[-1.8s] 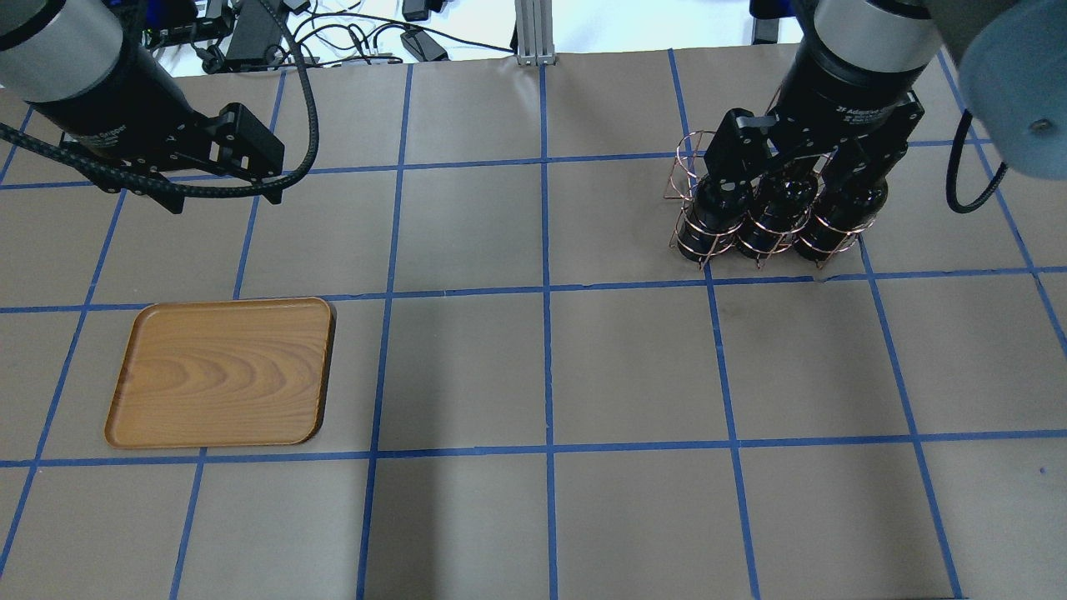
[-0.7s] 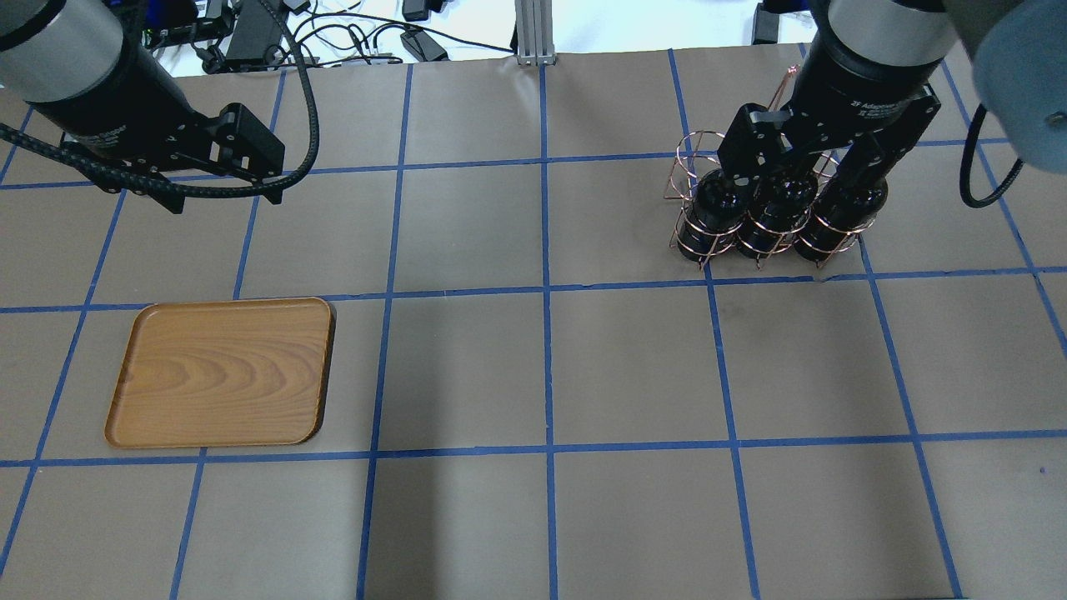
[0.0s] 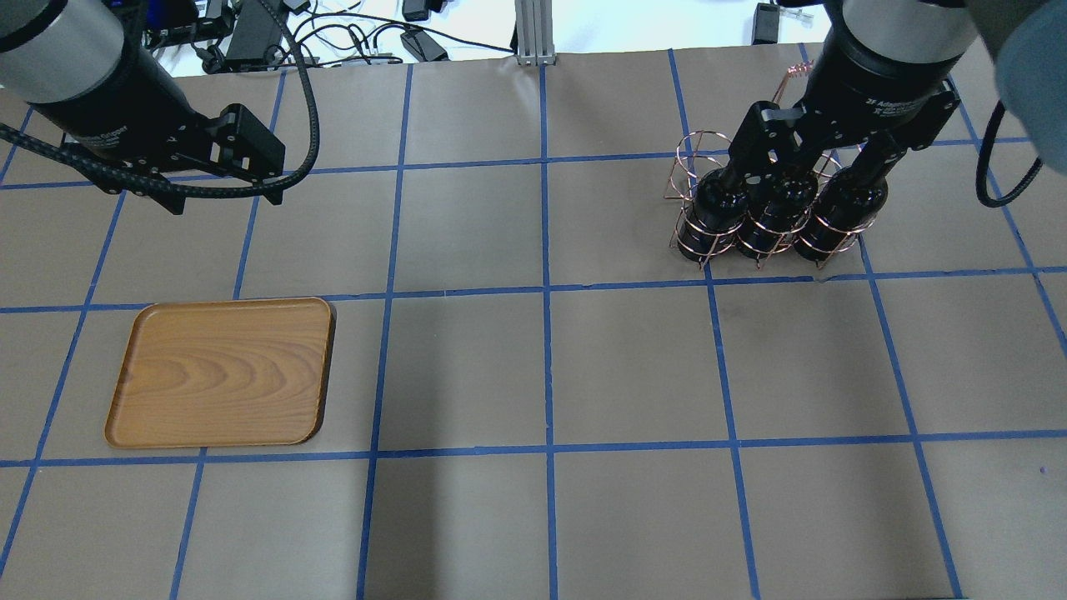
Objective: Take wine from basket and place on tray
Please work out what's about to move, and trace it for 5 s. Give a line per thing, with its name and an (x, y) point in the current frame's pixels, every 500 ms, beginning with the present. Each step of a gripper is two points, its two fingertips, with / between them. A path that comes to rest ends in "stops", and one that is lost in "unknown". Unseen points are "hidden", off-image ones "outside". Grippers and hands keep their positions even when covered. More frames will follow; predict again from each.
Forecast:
robot's right gripper: (754, 192)/(851, 177) (752, 179)/(848, 162) (759, 167)/(847, 146) (785, 149)/(864, 127) (775, 148)/(841, 130) (774, 150)/(832, 134) (774, 158)/(831, 142) (775, 162)/(829, 147) (784, 166)/(838, 150) (782, 167)/(832, 153) (786, 169)/(828, 158)

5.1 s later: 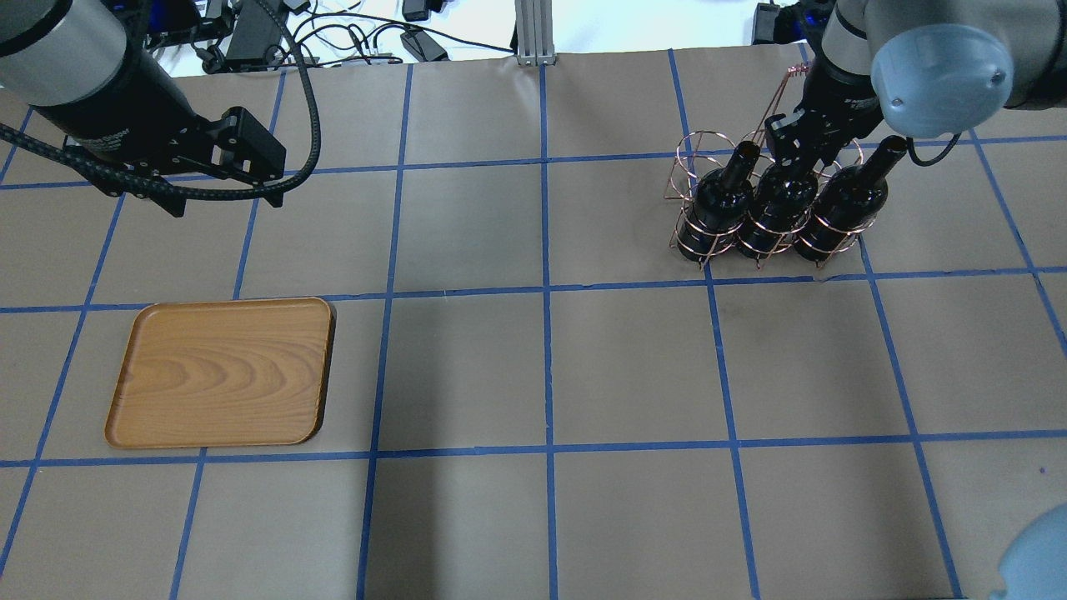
dark wine bottle: (779, 200) (780, 199) (783, 195) (789, 188) (788, 182) (765, 188) (743, 194) (665, 226) (574, 265) (483, 304) (482, 326)
robot's right gripper: (787, 170)/(827, 158) (790, 166)/(822, 157) (796, 161)/(820, 154) (797, 158)/(822, 151) (819, 136)/(846, 128) (850, 135)/(881, 125) (803, 143)/(836, 134) (639, 186)/(672, 183) (502, 241)/(531, 241) (468, 283)/(496, 284) (467, 304)/(494, 306)

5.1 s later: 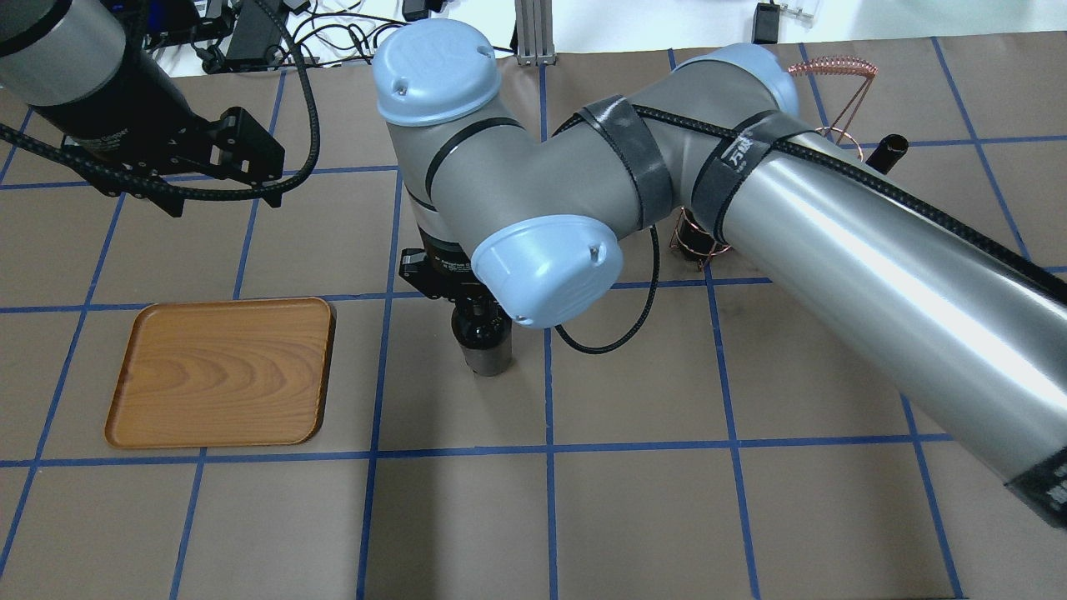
dark wine bottle: (482, 330) (479, 331) (478, 332) (478, 332) (478, 332) (478, 332) (478, 330) (478, 326) (438, 309) (337, 274) (247, 277)
robot's left gripper: (183, 208)/(274, 197) (184, 208)/(275, 198) (188, 207)/(279, 196) (256, 208)/(341, 192) (371, 230)/(451, 214) (407, 273)/(483, 260) (430, 299)/(501, 288) (454, 301)/(481, 298) (408, 280)/(435, 281) (295, 241)/(324, 243) (149, 259)/(178, 261)
robot's right gripper: (467, 305)/(494, 307) (458, 301)/(502, 303) (466, 240)/(549, 249) (562, 181)/(648, 188) (649, 161)/(735, 163) (743, 144)/(832, 138) stops

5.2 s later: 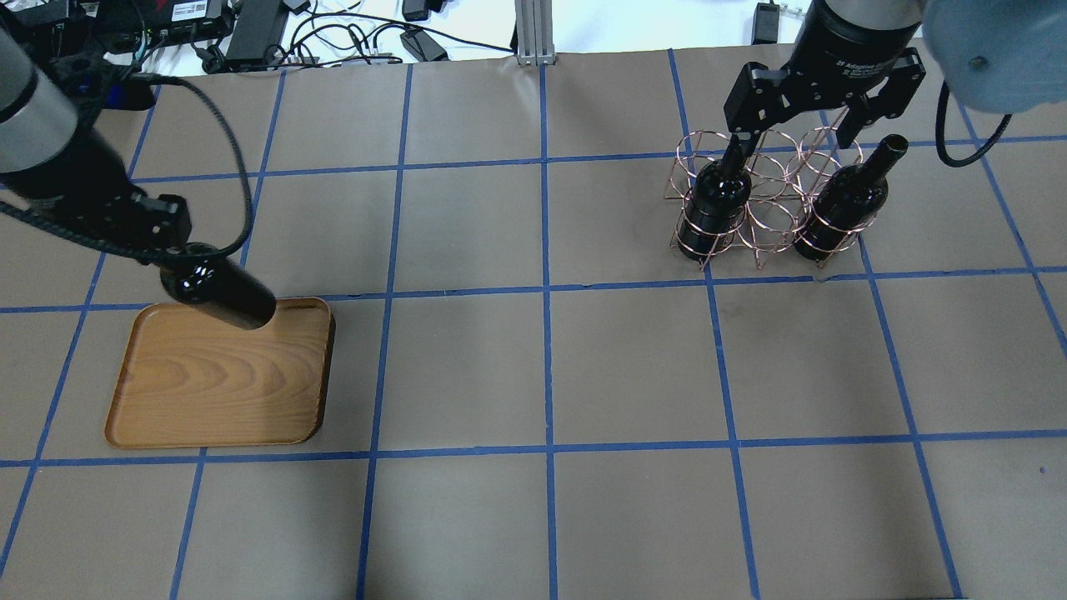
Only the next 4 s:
dark wine bottle: (212, 285) (169, 337) (170, 345) (179, 348) stops
robot's left gripper: (109, 290)/(137, 292) (90, 321)/(117, 323) (92, 324)/(118, 327) (81, 318)/(122, 325) (68, 259)/(135, 259) (166, 164)/(254, 154) (248, 165)/(335, 155) (262, 175)/(348, 168) (261, 176)/(347, 168)

